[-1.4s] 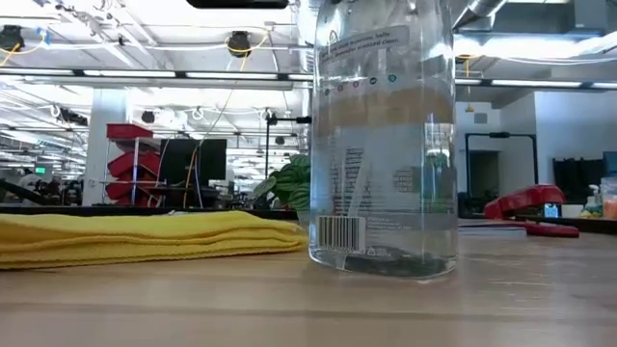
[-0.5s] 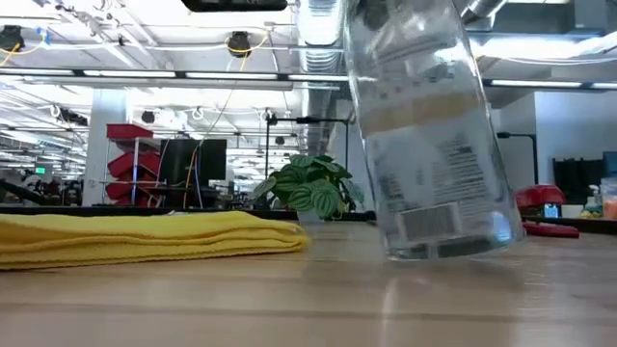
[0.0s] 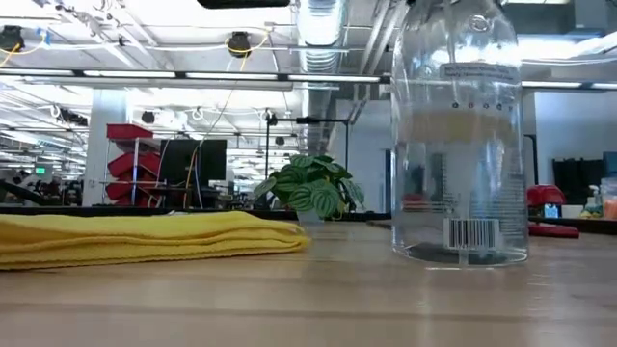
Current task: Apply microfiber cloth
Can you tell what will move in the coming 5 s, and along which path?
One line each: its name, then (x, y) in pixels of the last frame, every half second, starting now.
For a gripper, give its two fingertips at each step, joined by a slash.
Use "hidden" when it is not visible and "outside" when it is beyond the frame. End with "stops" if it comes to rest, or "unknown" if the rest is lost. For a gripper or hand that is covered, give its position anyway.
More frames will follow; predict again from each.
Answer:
clear spray bottle: (457, 114) (477, 123) (496, 132) (505, 138) (499, 139) stops
black smartphone: (243, 2) (212, 67) (181, 132) (150, 172) (120, 174) (92, 130) (89, 178) (75, 157) (54, 120) (34, 83) (29, 88)
yellow microfiber cloth: (140, 240) (140, 240) (140, 241) (135, 241) (123, 243) stops
left gripper: outside outside outside (137, 178)/(144, 170) (105, 181)/(114, 175) (53, 131)/(66, 127) (28, 194)/(42, 189) (19, 171)/(32, 167) (12, 129)/(23, 125) (5, 87)/(14, 83) (0, 91)/(8, 87)
right gripper: outside outside outside (474, 20)/(499, 16) outside outside outside outside outside (204, 166)/(194, 147) (169, 138)/(177, 120)

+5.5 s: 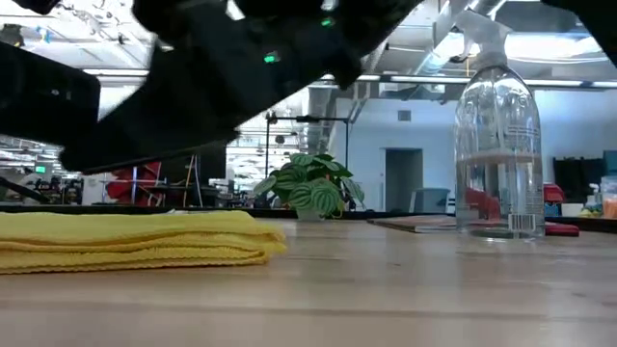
black smartphone: (19, 94) (17, 95) (36, 71) (63, 34) hidden hidden hidden hidden hidden hidden hidden
yellow microfiber cloth: (121, 243) (130, 241) (176, 194) (227, 120) hidden hidden hidden hidden hidden hidden hidden
left gripper: (2, 102)/(10, 96) (1, 95)/(7, 91) (16, 68)/(24, 63) (40, 27)/(48, 21) outside outside outside outside outside outside outside
right gripper: (66, 168)/(85, 147) (41, 222)/(43, 206) (138, 181)/(130, 169) (188, 101)/(183, 91) outside outside outside outside outside outside outside

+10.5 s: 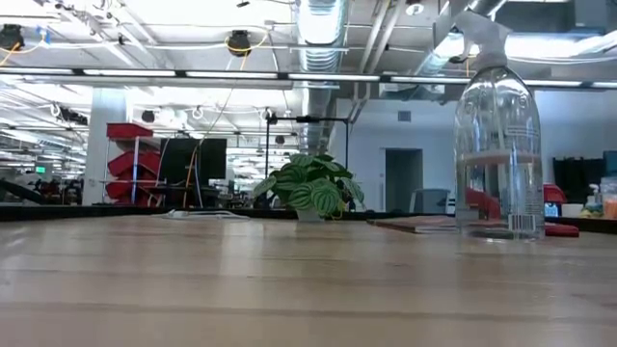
yellow microfiber cloth: hidden hidden hidden hidden (275, 56) (270, 229) (260, 231) stops
right gripper: outside outside outside outside (243, 23)/(241, 12) (220, 237)/(222, 226) (246, 23)/(270, 12) outside outside outside outside

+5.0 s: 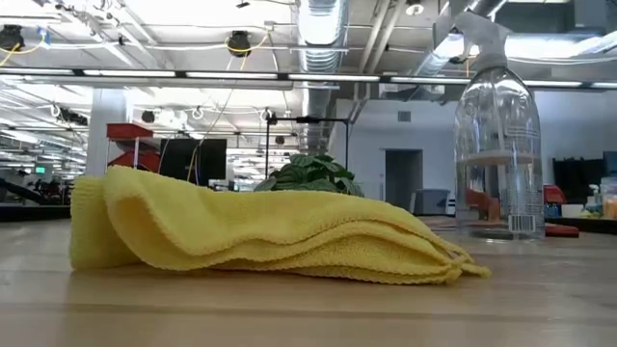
black smartphone: hidden hidden (324, 13) (335, 11) (354, 6) (340, 2) hidden hidden hidden hidden hidden

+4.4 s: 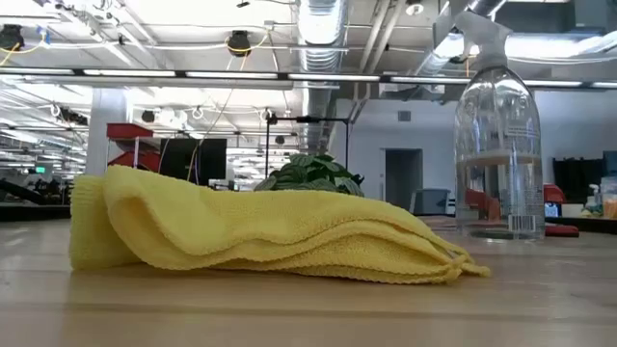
black smartphone: hidden hidden hidden hidden (178, 13) (81, 42) (79, 24) hidden hidden hidden hidden
yellow microfiber cloth: (260, 231) (260, 231) (260, 231) (260, 231) (260, 231) (263, 231) (272, 230) hidden hidden (283, 3) (292, 2)
left gripper: outside outside outside outside outside (87, 44)/(89, 26) (94, 35)/(96, 15) outside outside outside outside
right gripper: outside outside outside outside outside (212, 171)/(199, 144) (204, 245)/(214, 231) outside outside outside outside

